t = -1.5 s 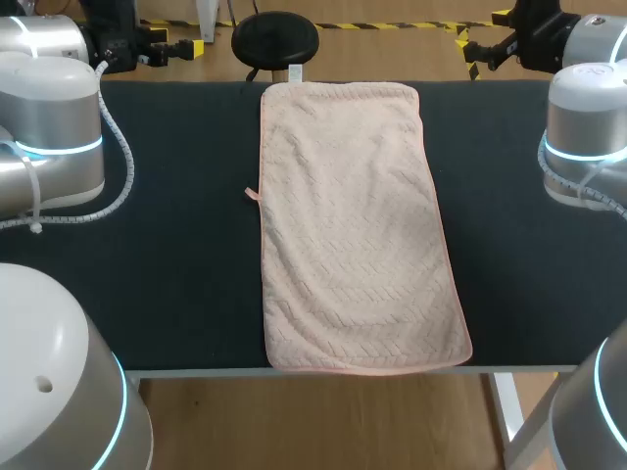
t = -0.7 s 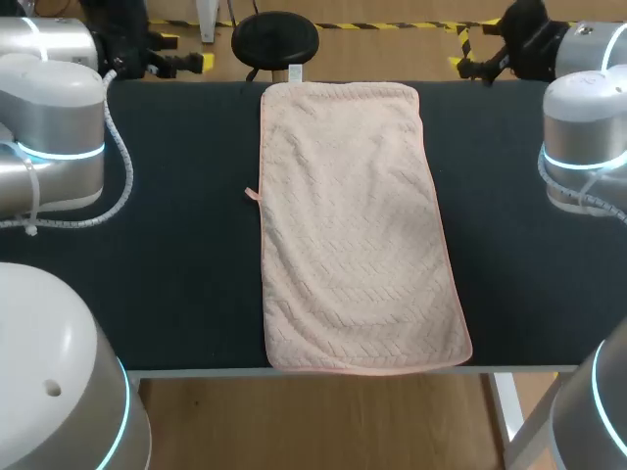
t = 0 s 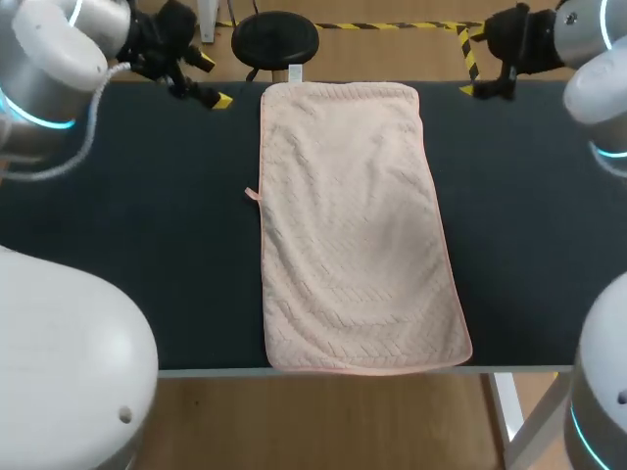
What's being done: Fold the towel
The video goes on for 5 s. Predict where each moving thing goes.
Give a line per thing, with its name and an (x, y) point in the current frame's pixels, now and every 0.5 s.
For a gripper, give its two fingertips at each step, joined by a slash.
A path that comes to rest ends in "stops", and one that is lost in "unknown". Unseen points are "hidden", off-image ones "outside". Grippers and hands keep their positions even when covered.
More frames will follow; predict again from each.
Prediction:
pink towel: (355, 233) (355, 233) (355, 233) (355, 233) (355, 233) (355, 233) (355, 233) (355, 233) (355, 233) (354, 228) (349, 197)
robot's left gripper: (216, 68)/(230, 100) (246, 99)/(243, 132) (256, 116)/(252, 146) (270, 134)/(268, 164) (276, 160)/(277, 187) (279, 168)/(279, 196) (279, 178)/(279, 206) (281, 185)/(281, 210) (281, 193)/(281, 198) (279, 189)/(279, 189) (273, 130)/(273, 130)
robot's right gripper: (461, 90)/(469, 44) (445, 106)/(444, 63) (440, 135)/(441, 96) (431, 165)/(426, 129) (434, 183)/(422, 148) (428, 194)/(418, 162) (422, 203)/(415, 173) (424, 204)/(416, 175) (422, 196)/(418, 183) (424, 182)/(424, 182) (427, 131)/(427, 131)

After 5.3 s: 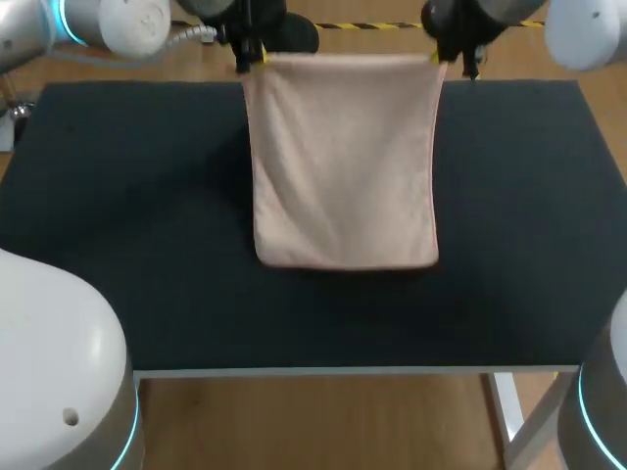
pink towel: (344, 160) (339, 71) (339, 82) (340, 125) (340, 168) (341, 187) (339, 192) stops
robot's left gripper: (265, 62)/(266, 63) outside outside (252, 81)/(252, 82) (254, 128)/(254, 128) (264, 146)/(264, 146) (258, 111)/(258, 131) (230, 112)/(224, 142) stops
robot's right gripper: (432, 65)/(432, 65) outside outside (449, 67)/(449, 67) (440, 121)/(440, 120) (423, 144)/(423, 143) (423, 130)/(417, 101) (442, 132)/(431, 90) (450, 130)/(445, 89) (445, 162)/(458, 127) (447, 141)/(473, 121)

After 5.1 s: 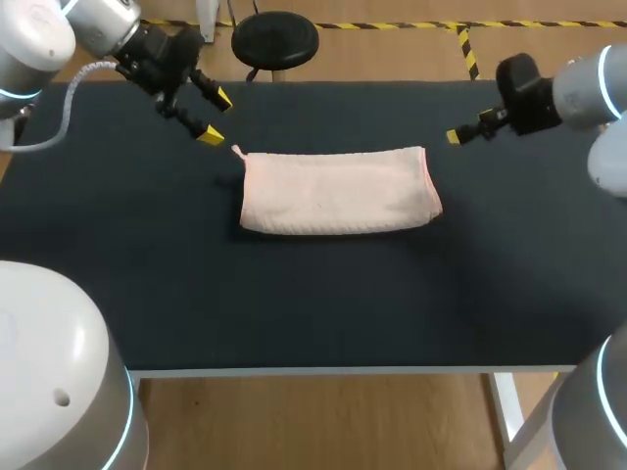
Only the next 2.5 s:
robot's right gripper: (447, 138)/(475, 123) (431, 156)/(457, 161) (425, 178)/(445, 188) (415, 179)/(433, 196) (397, 180)/(415, 196) (391, 179)/(405, 190)

